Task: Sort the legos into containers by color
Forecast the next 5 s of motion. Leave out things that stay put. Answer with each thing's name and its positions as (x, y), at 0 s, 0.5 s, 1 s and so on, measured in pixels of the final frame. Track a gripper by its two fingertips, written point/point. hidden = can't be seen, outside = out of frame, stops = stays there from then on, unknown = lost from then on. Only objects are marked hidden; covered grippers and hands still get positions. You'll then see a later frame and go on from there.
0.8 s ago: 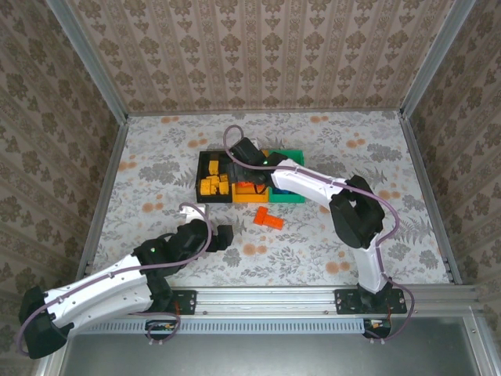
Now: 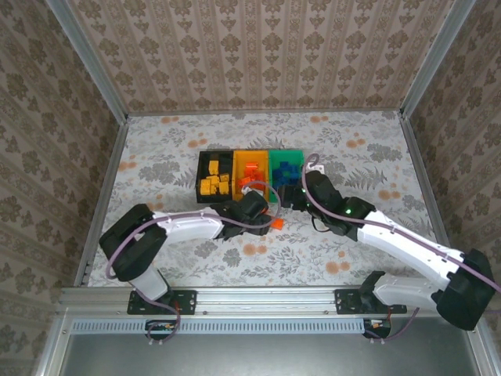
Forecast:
orange lego brick: (274, 222) (275, 221) (274, 220) (274, 221) (274, 222) hidden hidden hidden hidden (249, 167) (249, 167)
robot's left gripper: (244, 215)/(264, 221) (247, 214)/(265, 218) (227, 226)/(246, 231) (222, 220)/(248, 225) (214, 225)/(241, 229) (211, 226)/(238, 229) (208, 227)/(235, 229) (208, 227)/(235, 230) (211, 225)/(238, 228) (238, 209)/(259, 217) (250, 209)/(266, 218)
robot's right gripper: (283, 190)/(307, 190) (288, 189)/(312, 190) (285, 192)/(309, 192) (271, 220)/(290, 215) (262, 223)/(278, 217) (275, 227)/(282, 224) (259, 195)/(267, 193) (247, 165)/(256, 163) (250, 164)/(272, 162) (276, 182)/(300, 183) (293, 187)/(317, 189)

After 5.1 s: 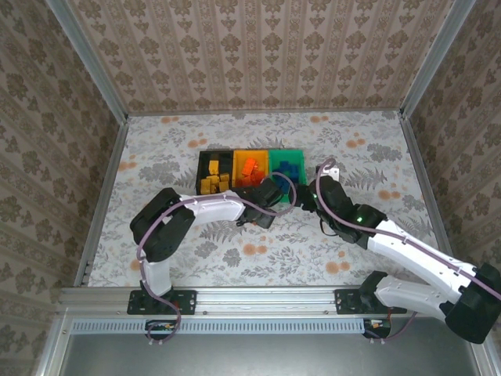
orange lego brick: (258, 217) hidden hidden hidden hidden hidden (259, 174) stops
robot's left gripper: (252, 210)/(266, 218) (259, 215)/(265, 218) (255, 224)/(261, 227) (244, 177)/(252, 179) (256, 167)/(263, 169) (246, 164)/(270, 166) (194, 177)/(224, 178) (131, 189)/(161, 181) (148, 176)/(176, 176) (145, 176)/(173, 175) (145, 181)/(172, 179)
robot's right gripper: (294, 187)/(319, 190) (297, 186)/(322, 190) (315, 185)/(339, 192) (313, 188)/(338, 195) (310, 190)/(335, 197) (308, 189)/(336, 196) (310, 188)/(340, 195) (312, 189)/(342, 195) (320, 189)/(350, 197) (324, 188)/(353, 196) (347, 176)/(377, 184)

